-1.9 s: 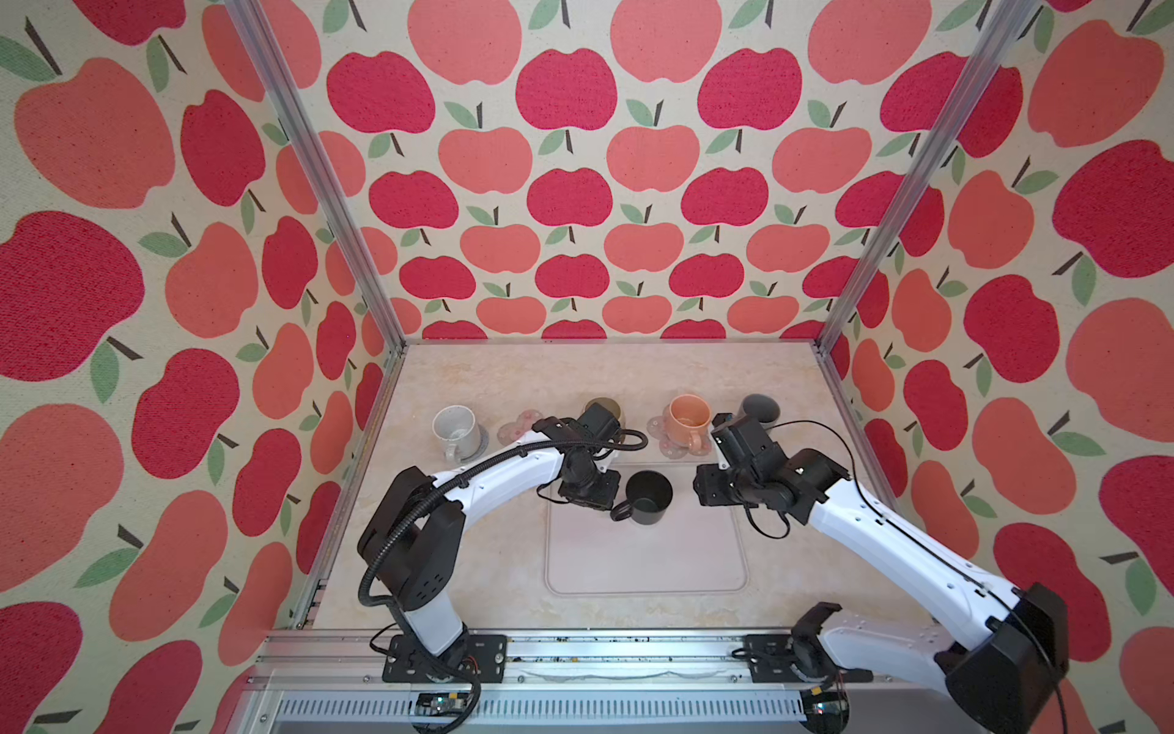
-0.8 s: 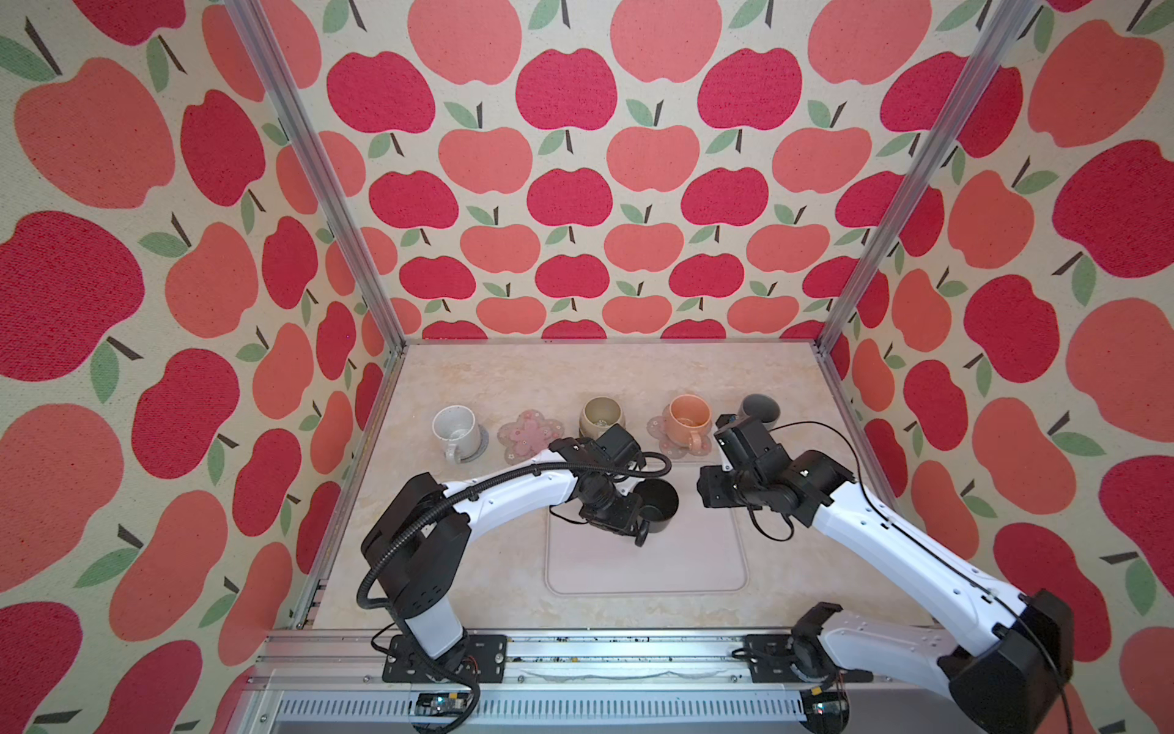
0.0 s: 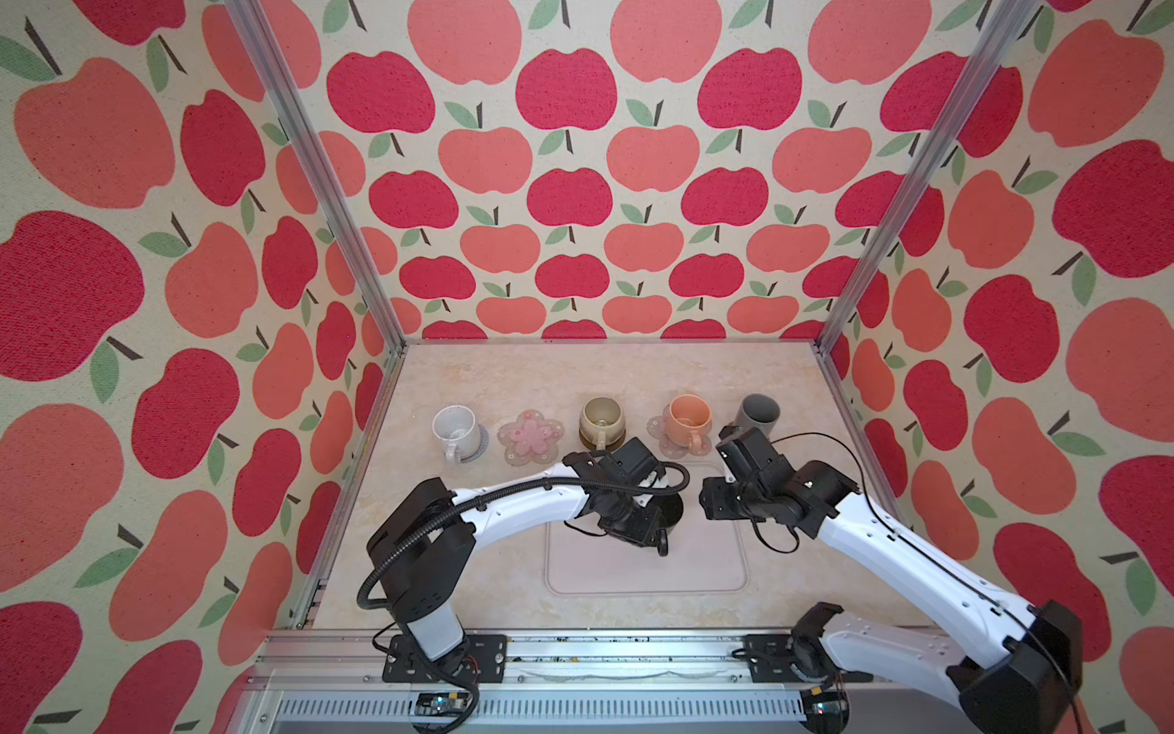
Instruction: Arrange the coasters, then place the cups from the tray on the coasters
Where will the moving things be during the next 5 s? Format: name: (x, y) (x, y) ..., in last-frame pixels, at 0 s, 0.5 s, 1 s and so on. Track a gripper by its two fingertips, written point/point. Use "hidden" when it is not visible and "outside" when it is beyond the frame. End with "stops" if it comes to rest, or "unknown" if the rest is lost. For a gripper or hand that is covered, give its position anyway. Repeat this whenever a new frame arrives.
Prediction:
robot's left gripper: (651, 541)/(657, 544) (626, 521)/(633, 523) (573, 493)/(582, 494) (541, 486)/(551, 486) stops
robot's right gripper: (700, 500)/(726, 500) (694, 515)/(721, 514) (676, 541)/(701, 536) (664, 550)/(689, 544) (659, 546)/(679, 541) (668, 545)/(685, 540) (663, 544)/(679, 538) (669, 540)/(676, 537) (666, 547)/(686, 540) (670, 553)/(679, 549) (671, 542)/(685, 537)

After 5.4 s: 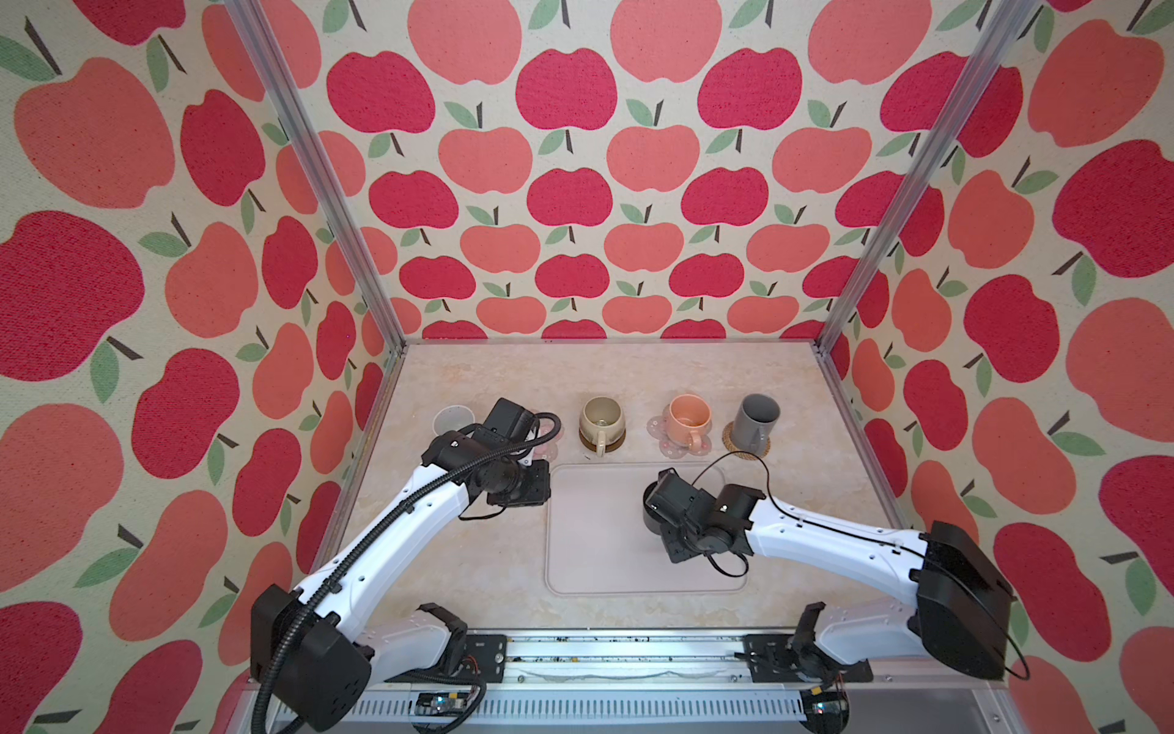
black mug: (664, 508) (666, 508) (660, 506) (627, 497) (590, 475) (561, 454) (547, 439) (540, 433) (535, 430) stops
robot's left gripper: (539, 495)/(549, 494) (539, 494)/(549, 493) (536, 493)/(546, 492) (526, 490)/(537, 488) (489, 480)/(498, 476) (473, 471)/(483, 466) (468, 467)/(478, 462) (467, 464)/(476, 459) stops
robot's right gripper: (672, 542)/(684, 538) (674, 539)/(680, 537) (671, 537)/(677, 533) (644, 528)/(650, 525) (604, 502)/(610, 499) (572, 481)/(578, 477) (548, 461)/(555, 459) (544, 447)/(551, 446) (539, 445)/(546, 444) stops

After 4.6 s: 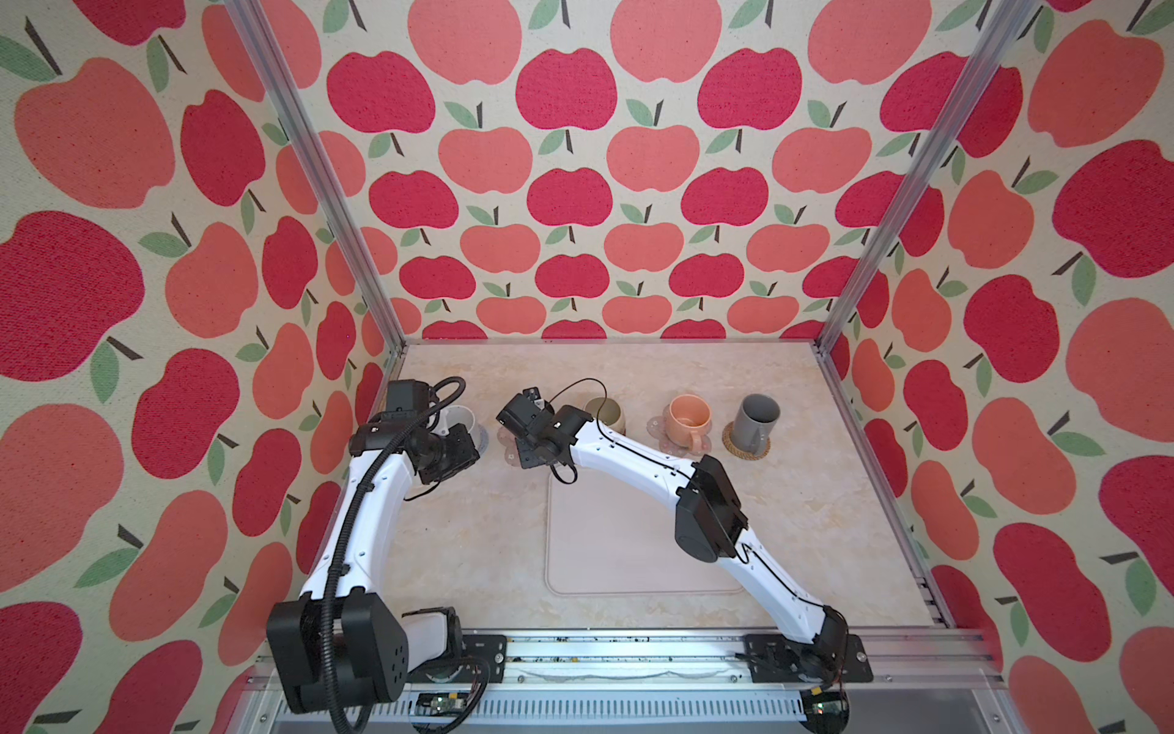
robot's left gripper: (469, 461)/(478, 455) (471, 455)/(479, 450) (473, 454)/(481, 449) (474, 456)/(483, 450) (474, 457)/(484, 450) (474, 457)/(484, 451) (474, 461)/(484, 455) (474, 463)/(484, 457) (461, 462)/(473, 455) (449, 453)/(463, 446) (427, 464)/(452, 451)
robot's right gripper: (536, 448)/(542, 447) (533, 446)/(539, 444) (531, 445)/(537, 444) (530, 446)/(537, 445) (523, 446)/(532, 443) (521, 448)/(527, 446) (519, 452)/(529, 449) (519, 451)/(535, 448) (569, 433)/(589, 428) (647, 424)/(671, 421) (717, 428)/(755, 427)

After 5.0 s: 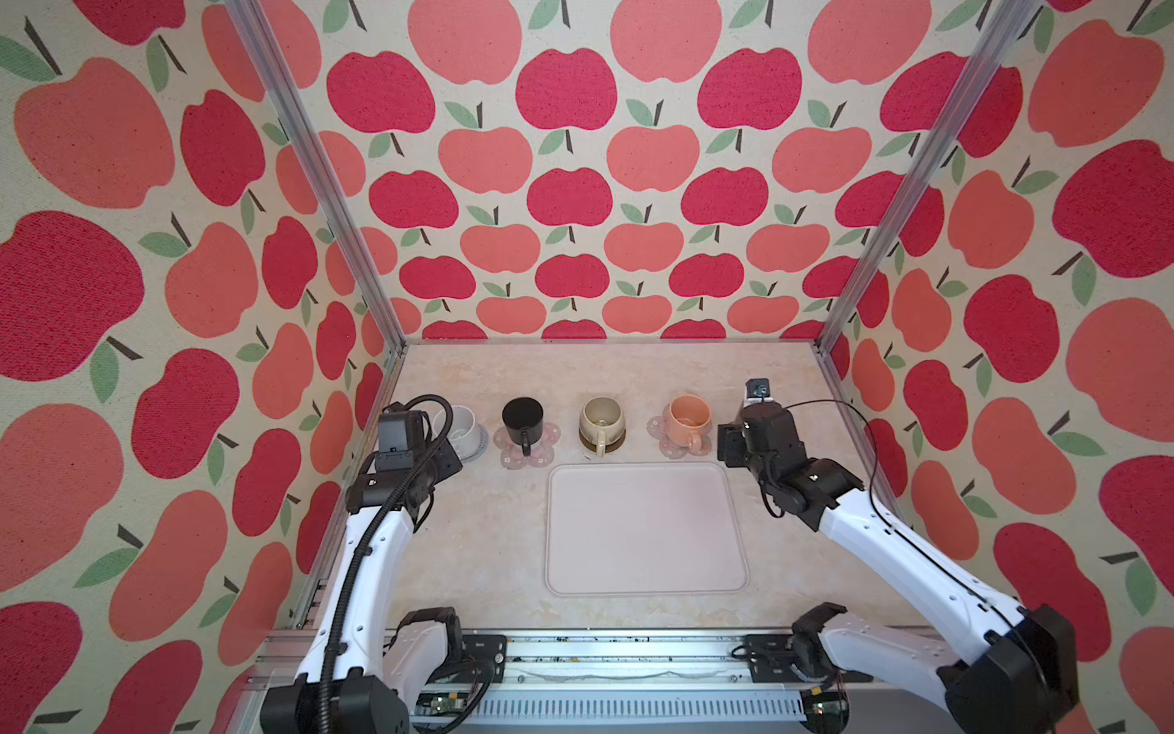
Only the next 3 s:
robot's left gripper: (426, 465)/(451, 451) (415, 455)/(446, 444) (414, 453)/(451, 444) (418, 447)/(466, 439) (424, 455)/(468, 449) (425, 443)/(468, 435) (426, 445)/(469, 437)
robot's right gripper: (722, 428)/(760, 428) (767, 441)/(812, 447) (781, 441)/(826, 449) (768, 442)/(810, 447) (750, 441)/(791, 440) stops

